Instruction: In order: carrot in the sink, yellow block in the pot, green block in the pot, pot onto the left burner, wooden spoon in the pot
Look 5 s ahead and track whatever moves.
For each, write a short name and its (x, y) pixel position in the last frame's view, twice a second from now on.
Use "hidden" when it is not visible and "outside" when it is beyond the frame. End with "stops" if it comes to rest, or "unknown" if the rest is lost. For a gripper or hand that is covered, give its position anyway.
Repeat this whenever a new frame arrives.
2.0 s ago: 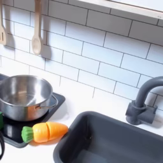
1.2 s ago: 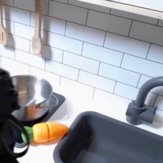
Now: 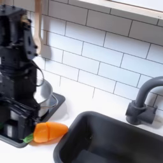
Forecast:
orange toy carrot: (45, 132) (45, 132) (45, 132) (46, 132) (46, 132) (45, 131) (48, 129) (57, 123) (79, 131) (98, 153) (100, 156)
gripper: (16, 122) (27, 125) (32, 129) (39, 131) (37, 131) (33, 137) (34, 129) (47, 119) (73, 121) (83, 129) (54, 101)

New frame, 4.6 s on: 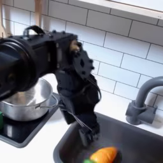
orange toy carrot: (101, 157) (100, 155) (98, 154) (98, 154) (97, 154) (99, 154) (96, 153) (99, 154) (98, 154) (97, 154) (97, 153)
gripper: (79, 125) (46, 95) (3, 86) outside outside outside outside outside outside outside outside

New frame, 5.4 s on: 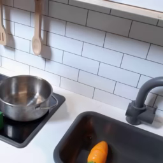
yellow block: hidden (8, 63) (10, 89) (24, 97) stops
gripper: outside (8, 51) (7, 68) (5, 72) outside outside outside outside outside outside outside

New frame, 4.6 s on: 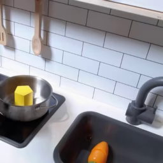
yellow block: (24, 97) (24, 97) (24, 97) (24, 97) (25, 98) (26, 98) (26, 98) (22, 98) (18, 98) (12, 98) (3, 93)
green block: hidden hidden hidden (23, 85) (22, 104) (22, 105) (22, 105) (20, 105) (18, 106) (14, 105) (3, 101)
steel pot: (25, 98) (25, 98) (25, 98) (25, 98) (26, 101) (26, 101) (26, 101) (23, 101) (21, 101) (16, 101) (6, 96)
gripper: outside outside (1, 68) (23, 82) (23, 95) (26, 88) (31, 90) (35, 95) (37, 102) (37, 102) (21, 94)

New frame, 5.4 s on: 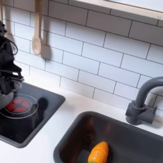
steel pot: (1, 90) (0, 85) (0, 83) (0, 81) stops
gripper: (5, 85) outside outside outside outside outside outside outside outside outside outside

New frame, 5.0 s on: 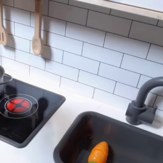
gripper: outside outside outside outside outside outside outside outside (3, 49) (22, 41) (27, 37)

